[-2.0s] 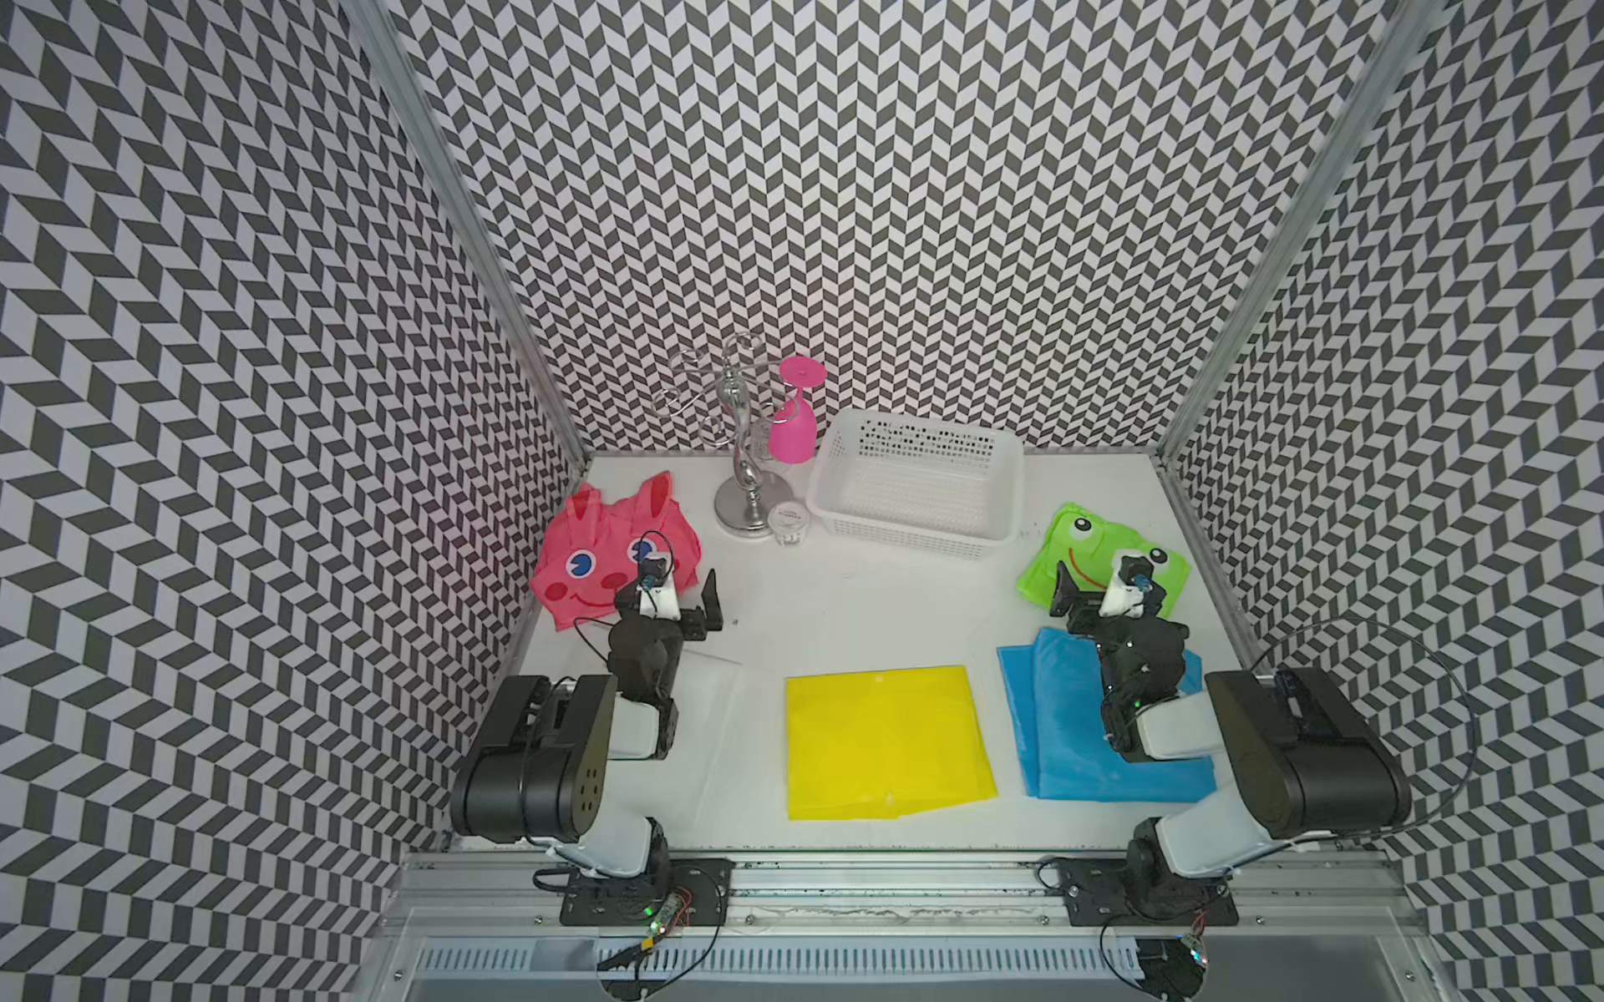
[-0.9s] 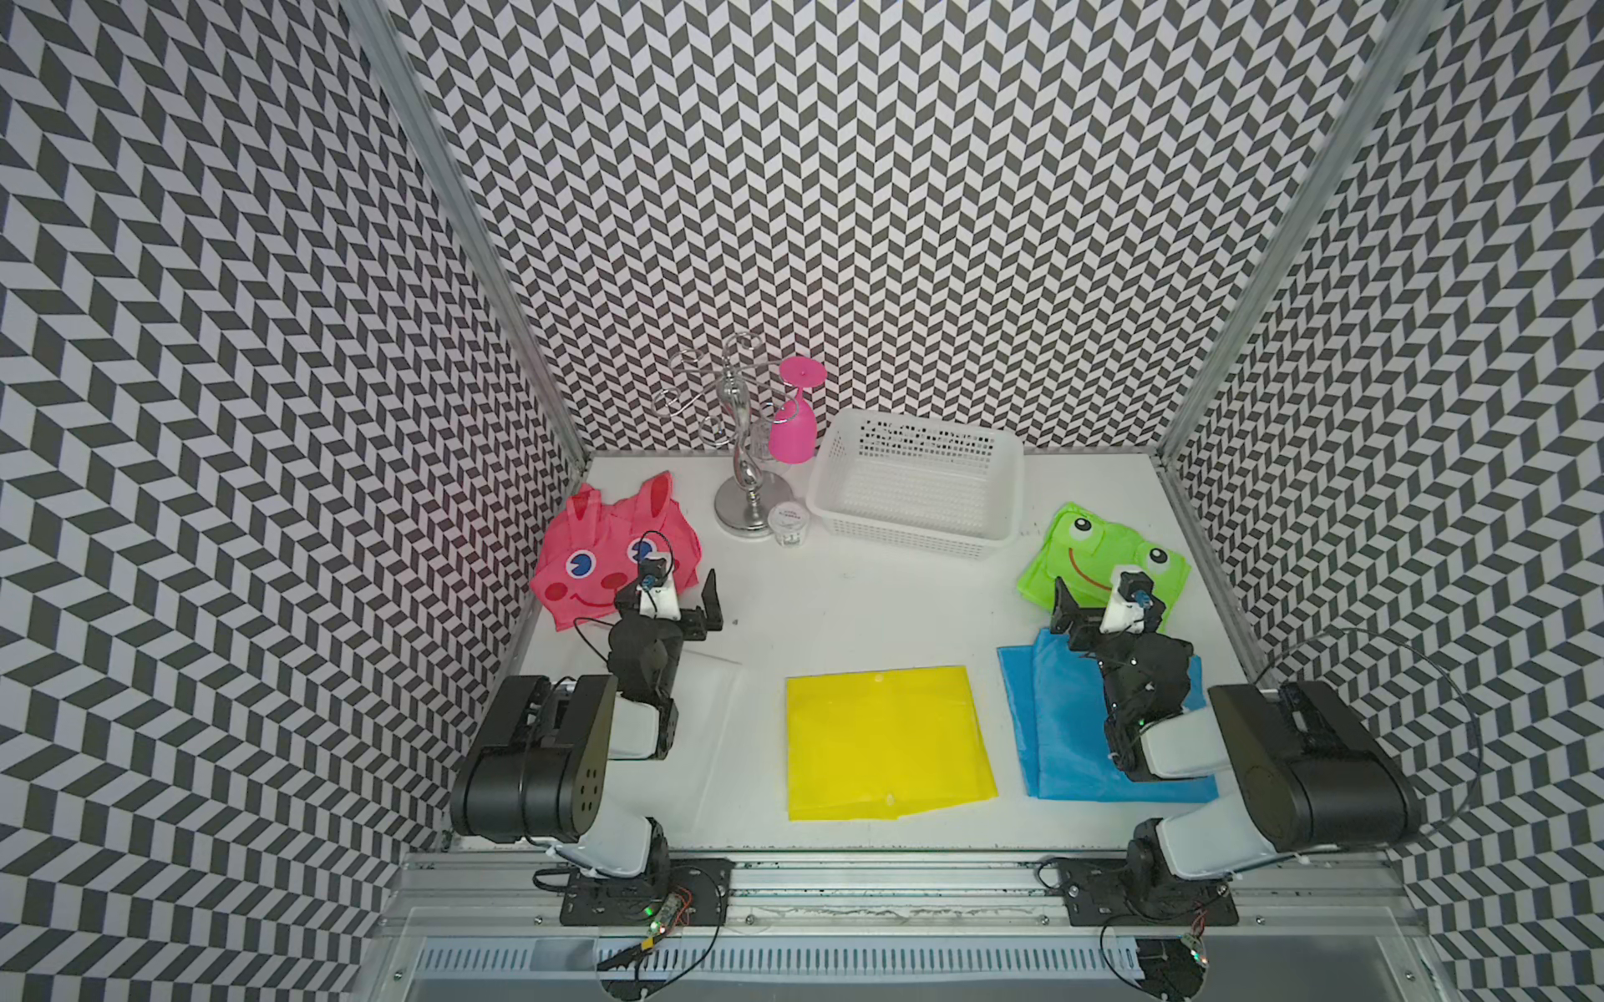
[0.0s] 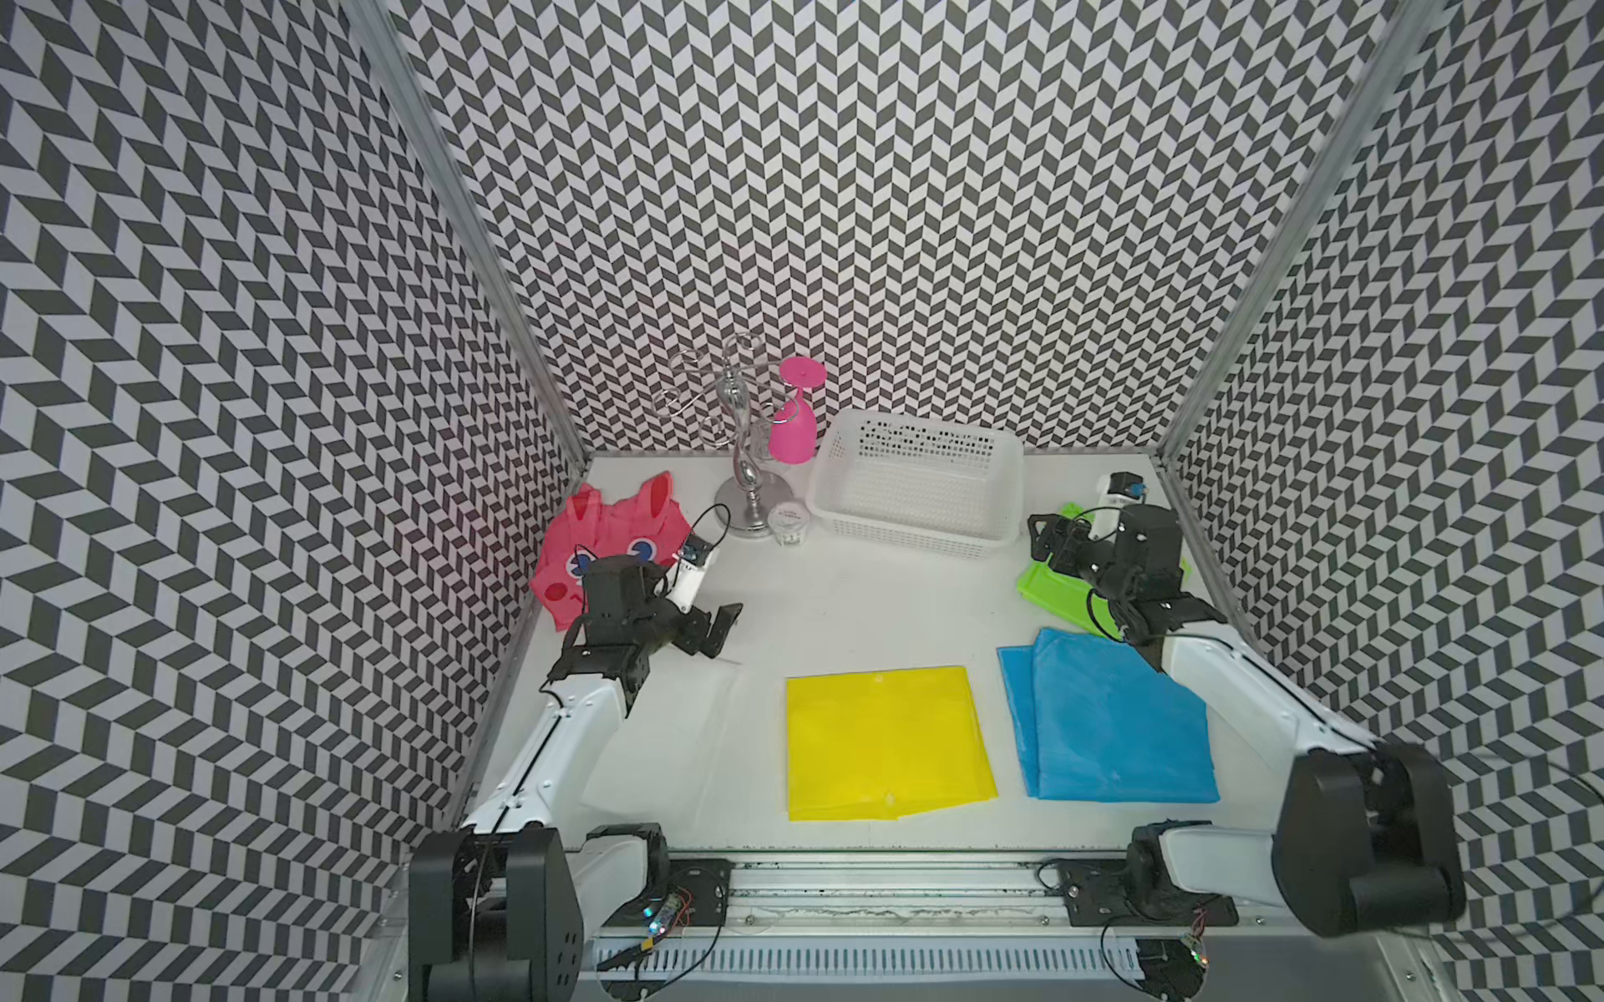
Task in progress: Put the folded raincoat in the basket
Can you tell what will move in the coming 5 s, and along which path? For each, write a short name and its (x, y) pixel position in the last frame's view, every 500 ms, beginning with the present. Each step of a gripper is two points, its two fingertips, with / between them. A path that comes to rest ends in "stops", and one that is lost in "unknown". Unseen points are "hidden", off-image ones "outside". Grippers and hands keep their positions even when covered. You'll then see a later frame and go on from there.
white plastic basket: (917, 478) (917, 478) (926, 487) (935, 519) (912, 547) (887, 569) stops
robot's left gripper: (685, 574)/(738, 606) (693, 608)/(741, 642) (701, 616)/(748, 651) (707, 616)/(752, 653) (712, 618)/(756, 655) (713, 619)/(756, 657) (723, 619)/(760, 663) (736, 646)/(763, 700) (746, 661)/(770, 717) (747, 657)/(771, 713) (780, 617)/(792, 685)
robot's right gripper: (1030, 519)/(1075, 532) (1009, 468)/(1036, 478) (1016, 492)/(1030, 496) (1031, 524)/(1044, 526) (986, 542)/(1000, 540) (963, 551)/(986, 549) (968, 536)/(1011, 541) (966, 678)/(1001, 679) (950, 740)/(975, 743) (962, 748)/(963, 748) (960, 704)/(961, 704)

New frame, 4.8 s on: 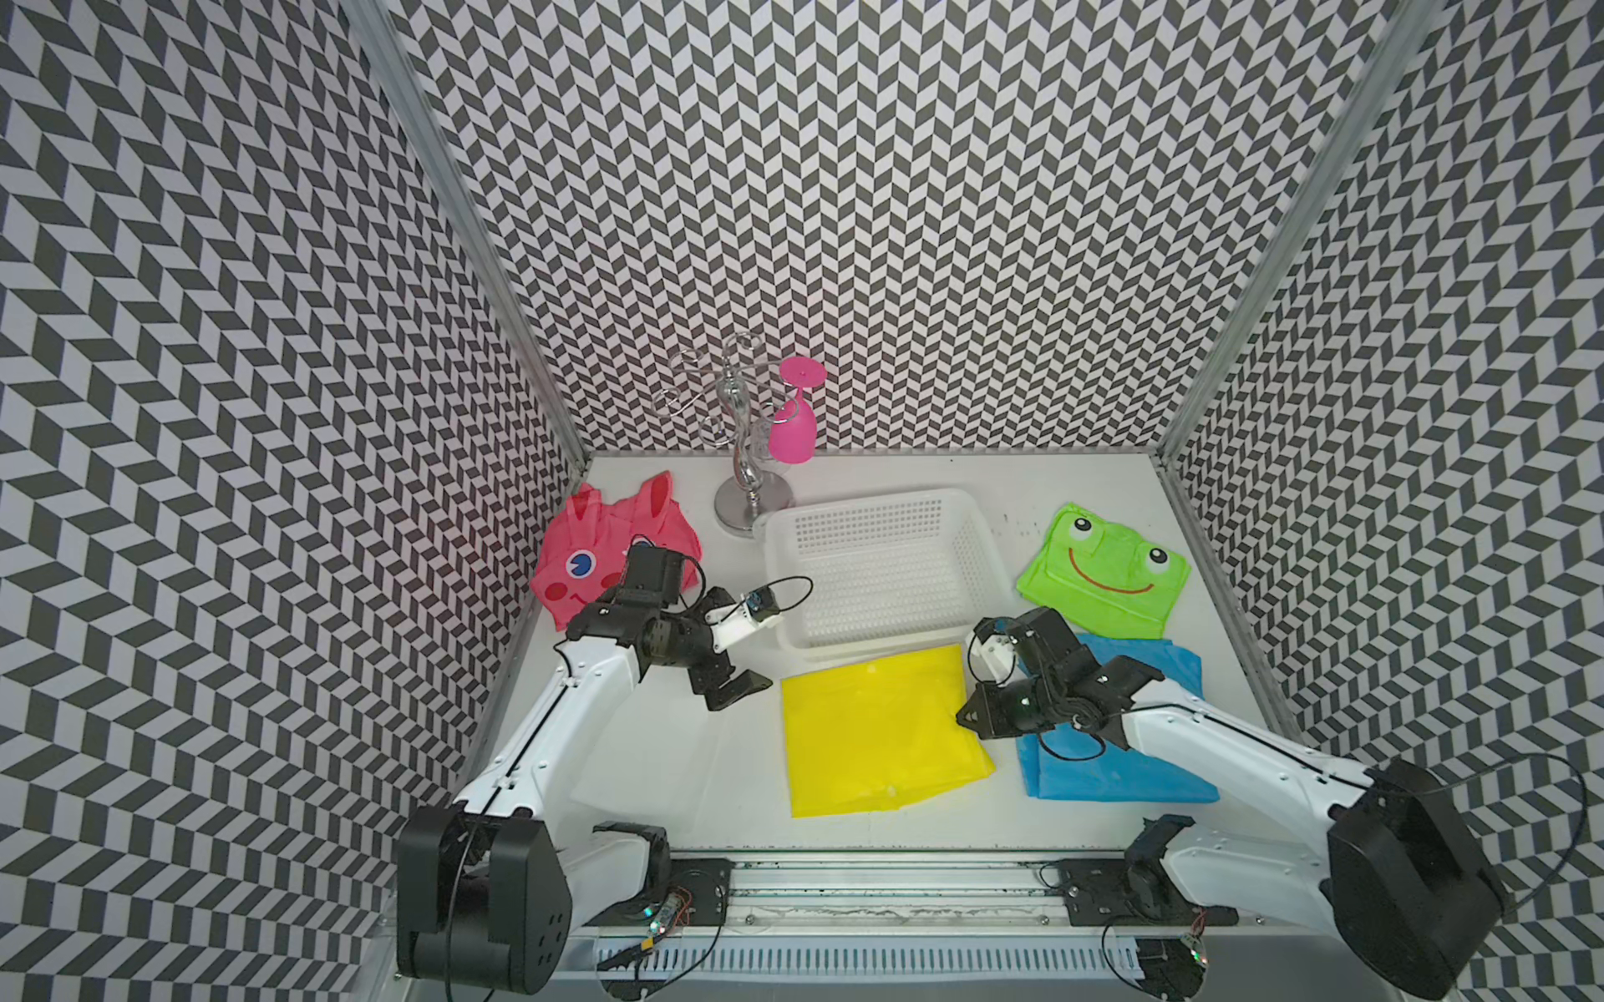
yellow folded raincoat: (882, 729) (897, 721) (915, 719) (930, 709) (931, 674) (919, 638) (852, 598) (792, 570) (743, 559) (718, 549) (785, 540)
robot's left gripper: (750, 623)/(769, 684) (826, 607)/(832, 676) (883, 606)/(882, 674) (918, 616)/(908, 682) (893, 587)/(883, 655) (856, 561)/(854, 637) (782, 520)/(797, 596) (715, 496)/(748, 562) (536, 482)/(608, 496) (609, 532)/(666, 541) (685, 534)/(737, 558)
robot's right gripper: (959, 721)/(960, 721) (957, 678)/(958, 678) (974, 690)/(976, 690) (976, 681)/(978, 680) (958, 639)/(959, 637) (932, 614)/(932, 612) (849, 576)/(850, 574) (808, 518)/(809, 516) (724, 499)/(725, 498) (726, 494)/(727, 493) (850, 506)/(851, 506)

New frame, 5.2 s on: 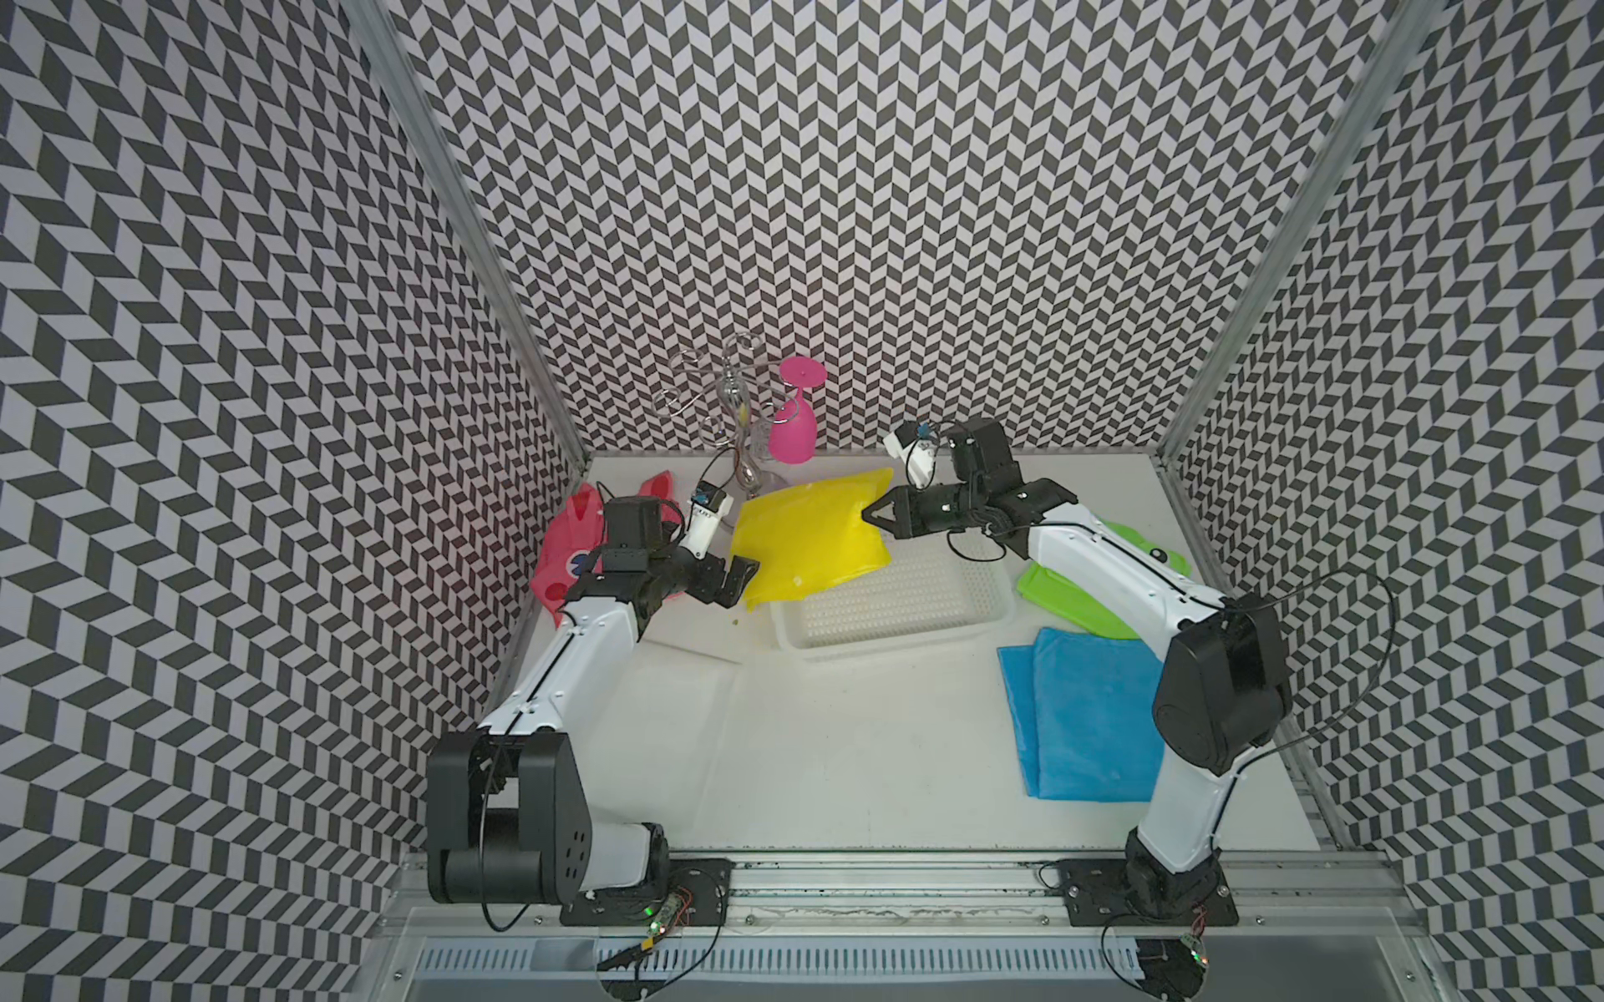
yellow folded raincoat: (812, 536) (836, 553) (860, 570) (885, 584) stops
robot's left gripper: (706, 538)/(756, 565) (743, 525)/(788, 561) (755, 536)/(796, 575) (755, 536)/(797, 576) (728, 548)/(774, 585) (670, 580)/(721, 607) (652, 593)/(705, 617) (640, 595)/(694, 618) (636, 622)/(691, 645) (634, 627)/(688, 654) (590, 624)/(649, 641)
robot's right gripper: (866, 513)/(867, 513) (902, 541)/(903, 541) (927, 565)/(928, 564) (950, 570)/(952, 570) (928, 557)/(956, 555) (928, 538)/(946, 537) (916, 562)/(935, 560) (938, 526)/(948, 526) (940, 558)/(950, 557) (910, 549)/(932, 539) (801, 652)/(813, 615)

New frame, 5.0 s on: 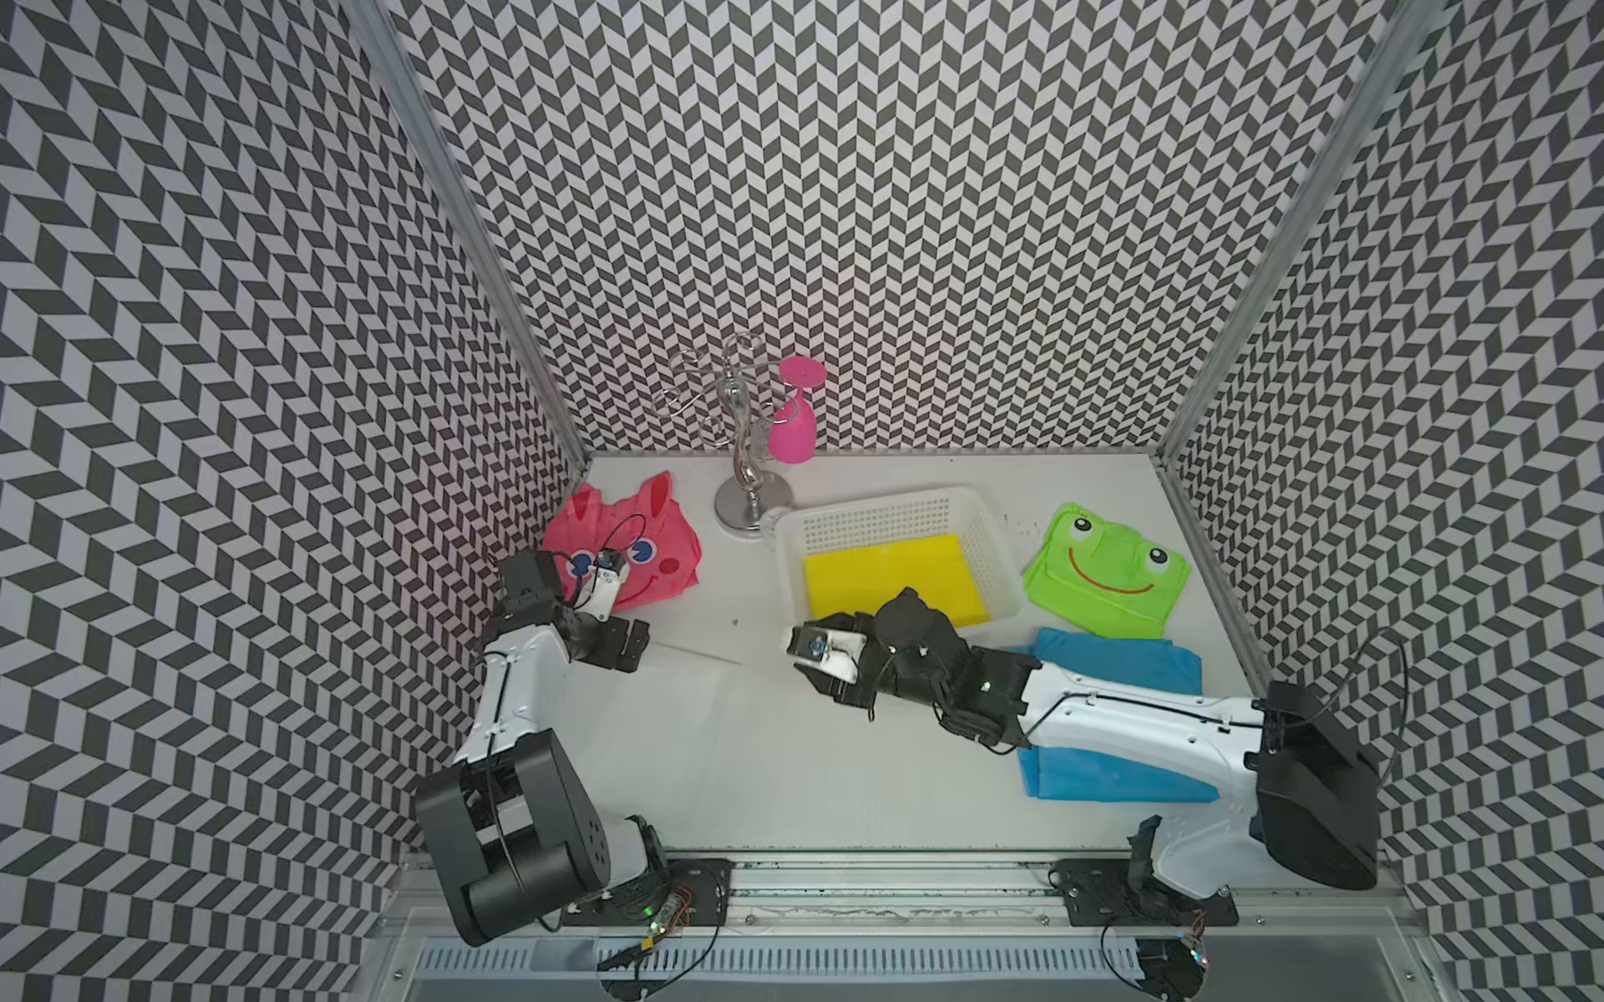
white folded raincoat: (652, 729) (652, 729) (652, 729) (652, 729) (652, 729) (652, 729) (652, 727) (647, 700) (649, 681) (651, 664) (652, 657)
robot's left gripper: (585, 625)/(644, 641) (509, 680)/(574, 683) (537, 703)/(597, 711) (543, 707)/(602, 717) (546, 710)/(600, 716) (545, 709)/(599, 714) (542, 696)/(598, 706) (602, 616)/(644, 653) (658, 645)/(673, 708) (651, 652)/(666, 722) (649, 631)/(680, 693)
robot's right gripper: (796, 667)/(806, 628) (722, 788)/(708, 746) (702, 819)/(675, 777) (701, 808)/(673, 771) (726, 785)/(700, 748) (716, 779)/(695, 754) (707, 769)/(706, 768) (707, 701)/(707, 699) (707, 651)/(707, 649) (693, 629)/(693, 627) (688, 609)/(689, 608)

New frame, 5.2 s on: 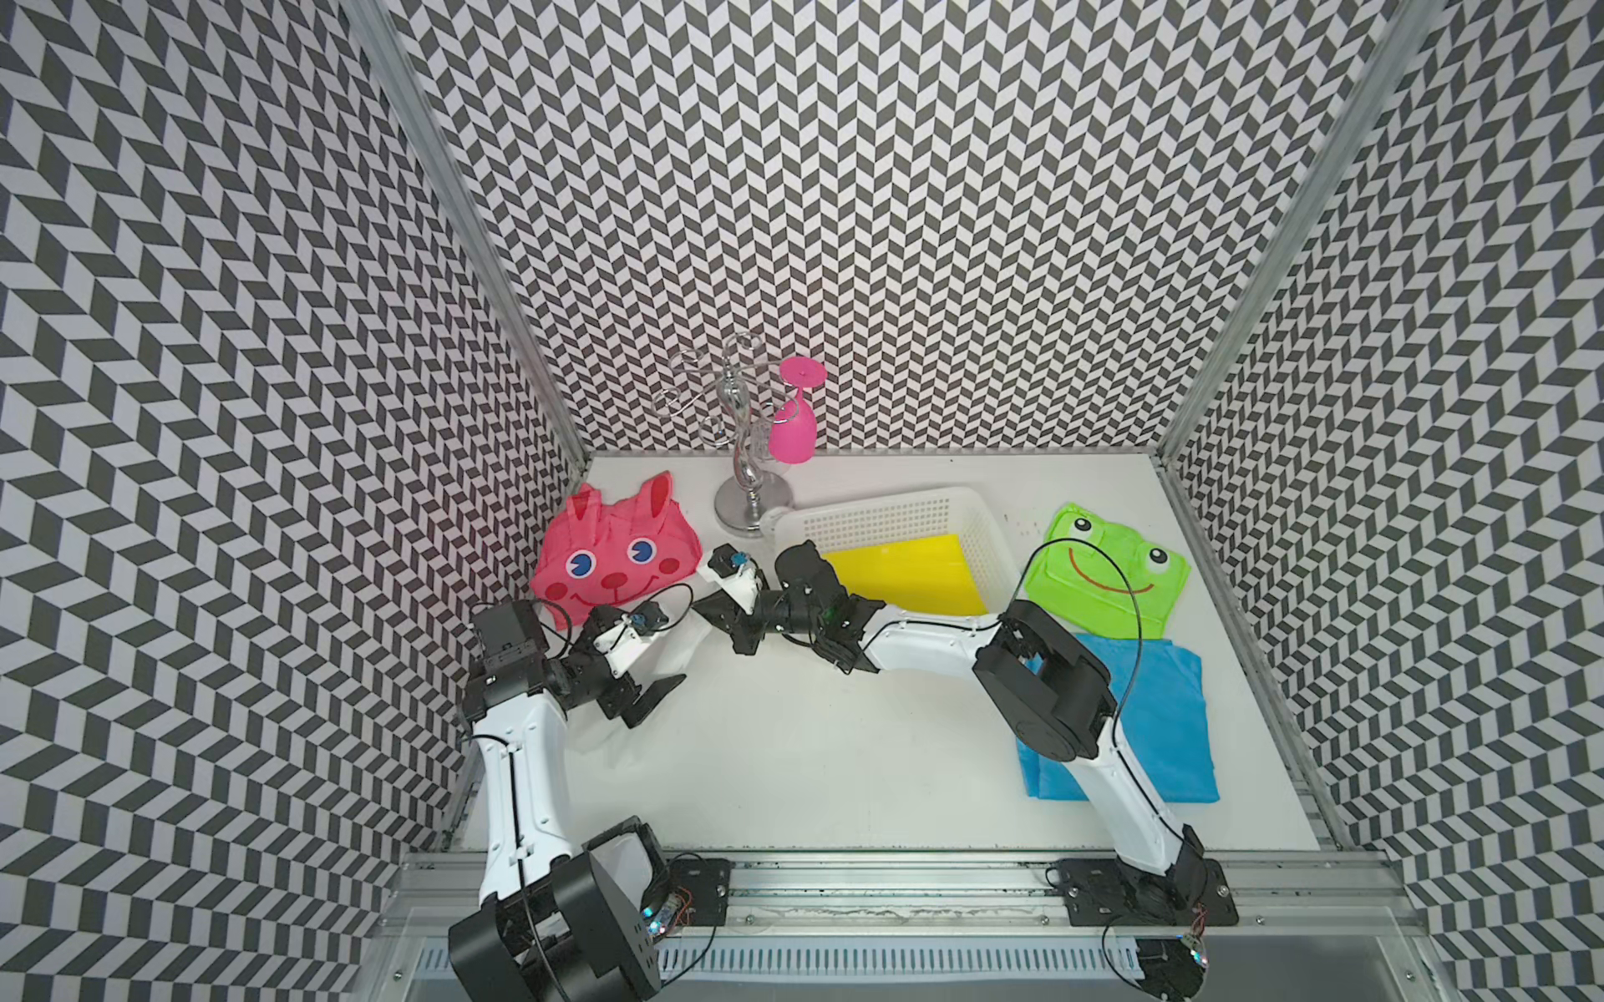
white plastic basket: (900, 571) (900, 571) (904, 572) (910, 574) (911, 574) (920, 576) (940, 585) stops
yellow folded raincoat: (895, 589) (895, 589) (899, 590) (905, 591) (906, 592) (911, 596) (925, 606) (930, 609) (930, 609) (930, 609) hidden
white folded raincoat: (652, 656) (652, 656) (659, 654) (670, 651) (675, 649) (687, 643) (709, 636) (734, 622) (793, 606) (876, 601) (927, 610)
robot's left gripper: (644, 621)/(682, 677) (666, 635)/(679, 657) (666, 656)/(667, 658) (656, 637)/(657, 640) (662, 616)/(662, 619) (697, 605)/(697, 608) (727, 591)/(726, 595) (722, 529)/(721, 610) (730, 531)/(737, 611) (807, 529)/(819, 606) (868, 537)/(879, 607)
robot's right gripper: (689, 610)/(690, 609) (690, 606)/(690, 605) (703, 642)/(710, 618) (724, 673)/(720, 619) (713, 661)/(712, 600) (742, 635)/(744, 573) (734, 630)/(731, 588) (743, 619)/(742, 615) (786, 584)/(786, 581) (874, 569)/(874, 567) (938, 571)/(939, 569)

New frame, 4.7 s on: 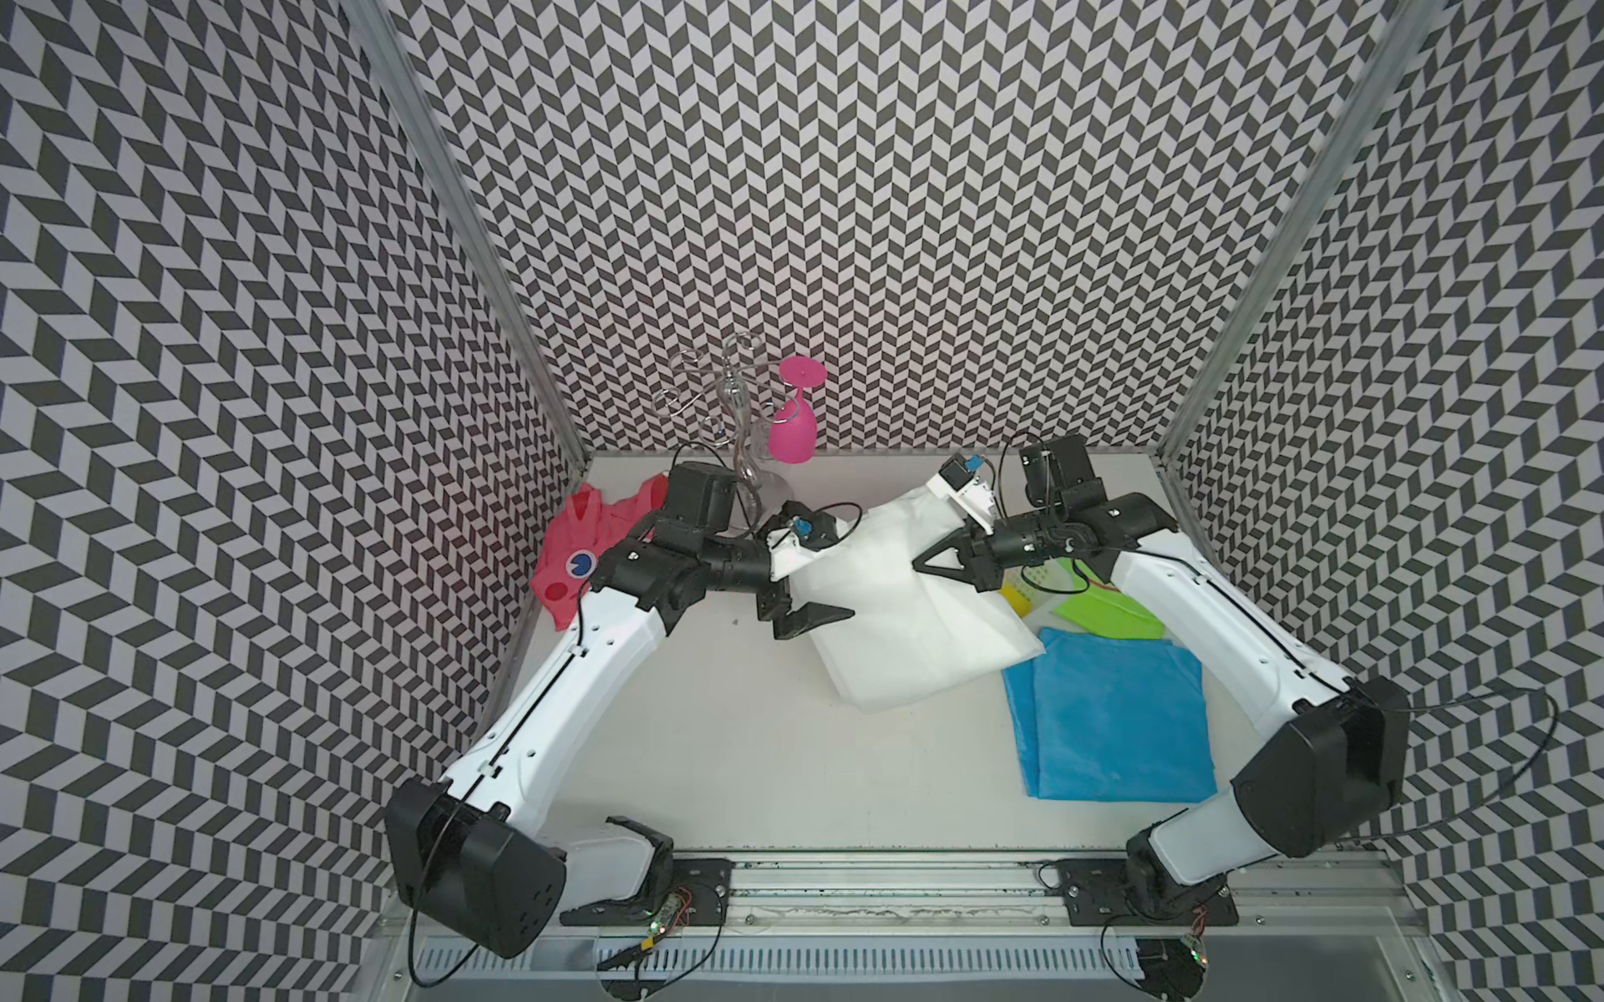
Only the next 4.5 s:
white plastic basket: (945, 586) (944, 587) (943, 591) (945, 586) (940, 584) (907, 595) stops
yellow folded raincoat: (930, 609) hidden (930, 611) (935, 603) (930, 599) (901, 610) stops
robot's left gripper: (841, 536)/(852, 611) (859, 537)/(872, 605) (797, 565)/(833, 605) (798, 569)/(838, 592) (793, 565)/(832, 587) (766, 553)/(792, 573) (752, 536)/(782, 564) (829, 527)/(853, 561) (827, 572)/(840, 588) (820, 584)/(831, 598)
robot's right gripper: (914, 565)/(915, 563) (947, 573)/(949, 571) (942, 562)/(943, 560) (933, 547)/(934, 544) (936, 558)/(936, 556) (917, 576)/(923, 569) (911, 549)/(929, 538) (932, 526)/(955, 520) (892, 602)/(899, 600) (882, 565)/(890, 565)

